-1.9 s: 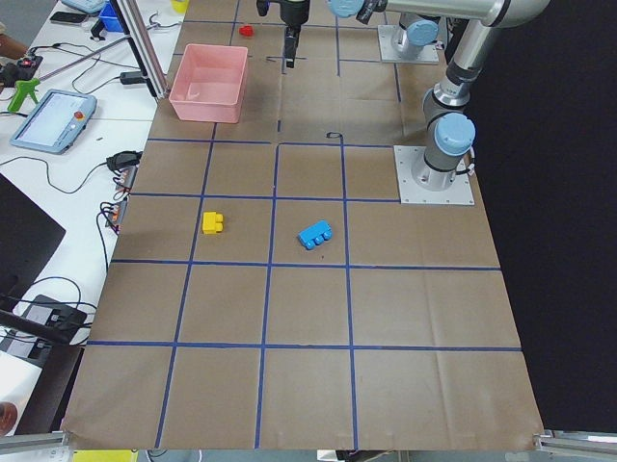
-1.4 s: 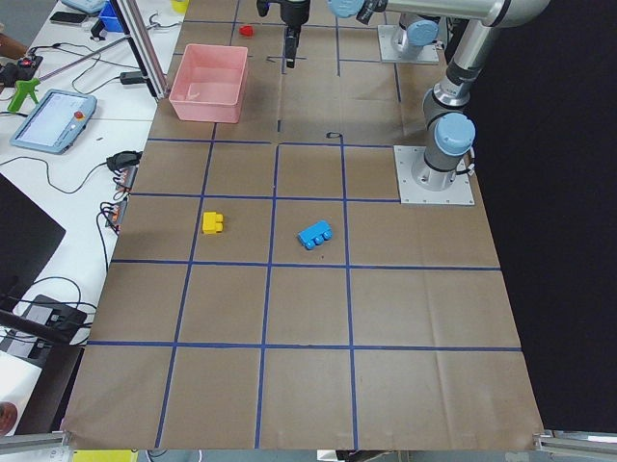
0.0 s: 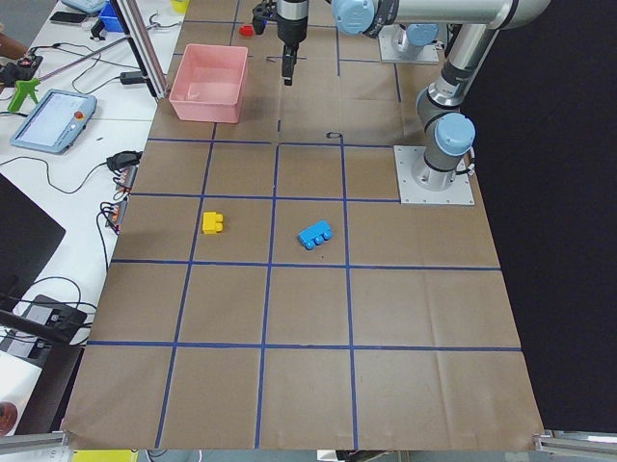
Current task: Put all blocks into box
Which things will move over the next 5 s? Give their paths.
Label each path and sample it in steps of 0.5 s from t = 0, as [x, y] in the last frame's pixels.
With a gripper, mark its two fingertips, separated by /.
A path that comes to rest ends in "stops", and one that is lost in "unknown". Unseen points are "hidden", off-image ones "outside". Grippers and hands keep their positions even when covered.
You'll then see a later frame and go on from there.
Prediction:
robot's left gripper: [289, 83]/[293, 64] [288, 115]/[290, 93] [309, 164]/[300, 139] [337, 190]/[319, 166] [347, 201]/[327, 178] [343, 219]/[325, 198] [333, 236]/[316, 215] [323, 237]/[306, 216] [313, 244]/[297, 223] [315, 248]/[300, 228] [318, 252]/[304, 233]
robot's right gripper: outside outside outside outside outside outside outside outside outside [298, 3]/outside [299, 7]/outside

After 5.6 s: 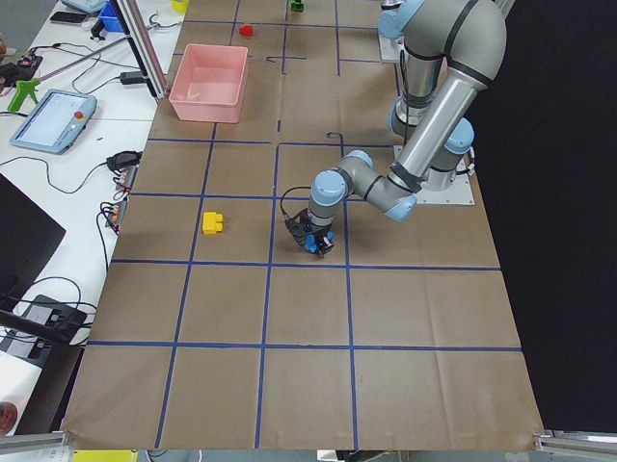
blue toy block: [318, 240] [312, 233] [305, 226] [293, 212] [277, 190] [251, 131] [224, 69] [220, 74] [218, 86] [217, 99] hidden
robot's left gripper: [318, 252]/[306, 235] [317, 250]/[307, 236] [316, 248]/[306, 233] [294, 229]/[285, 212] [256, 182]/[252, 165] [224, 124]/[224, 108] [214, 78]/[217, 64] [211, 81]/[215, 70] [209, 87]/[213, 76] [201, 81]/[206, 64] [192, 70]/[197, 51]
robot's right gripper: [300, 11]/[302, 1] [300, 11]/[301, 2] [299, 11]/[301, 1] [300, 11]/[301, 3] [299, 7]/outside outside outside outside outside outside outside

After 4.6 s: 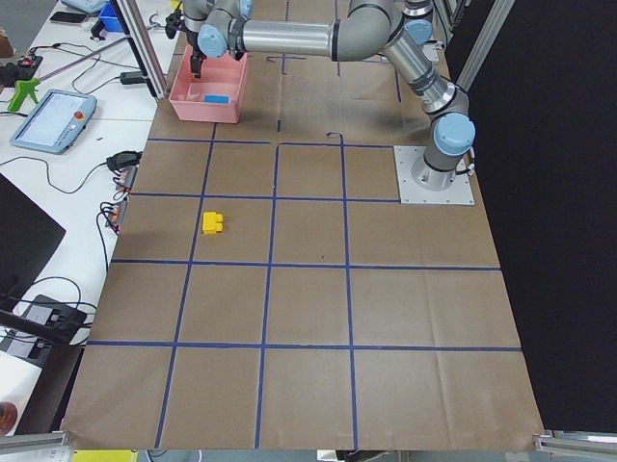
robot's left gripper: [199, 79]/[205, 61] [190, 72]/[196, 53] [179, 113]/[183, 91] [181, 160]/[187, 135] [180, 176]/[204, 157] [183, 192]/[214, 183] [200, 204]/[230, 201] [203, 213]/[230, 211] [197, 217]/[224, 216] [197, 220]/[224, 220] [202, 220]/[228, 219]
robot's right gripper: outside outside [209, 23]/[212, 17] [214, 57]/[217, 49] [214, 62]/[218, 53] [214, 53]/[219, 42] [239, 10]/outside outside outside [252, 3]/outside [249, 20]/[248, 7]

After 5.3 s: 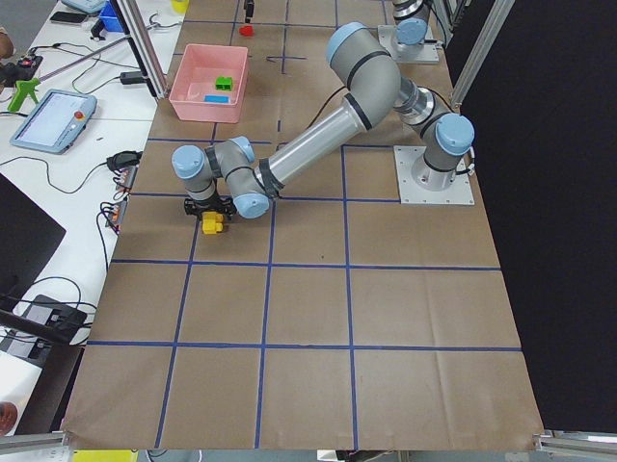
yellow toy block: [212, 222] [213, 223] [214, 224] [212, 213] [204, 175] [197, 136] [196, 107] [199, 87] [203, 82] hidden hidden
robot's left gripper: [203, 218]/[229, 218] [204, 221]/[230, 220] [206, 223]/[228, 222] [207, 223]/[225, 223] [196, 207]/[215, 206] [189, 153]/[209, 151] [187, 96]/[205, 95] [192, 72]/[209, 71] [196, 84]/[211, 83] [191, 76]/[215, 75] [188, 69]/[215, 65]
robot's right gripper: [249, 26]/[249, 14] [251, 34]/[251, 22] [250, 34]/[250, 23] [249, 35]/[250, 24] [251, 37]/[251, 27] [251, 35]/[251, 31] [248, 21]/[248, 17] outside outside outside [249, 4]/[250, 0]

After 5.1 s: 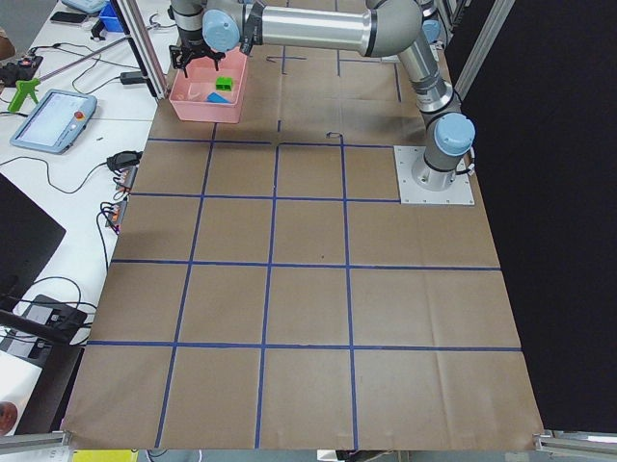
red toy block: hidden [221, 32] [207, 49] [206, 64] [214, 77] [221, 90] stops
robot's left gripper: [188, 74]/[216, 68] [206, 102]/[228, 86] [231, 102]/[237, 81] [252, 91]/[247, 68] [269, 86]/[264, 67] [271, 81]/[266, 61] [276, 78]/[272, 58] stops
robot's right gripper: [246, 9]/[247, 5] [228, 43]/[229, 38] [211, 63]/[213, 59] [209, 65]/[213, 55] [212, 61]/[216, 49] [228, 36]/[229, 23] [251, 2]/outside outside outside outside outside

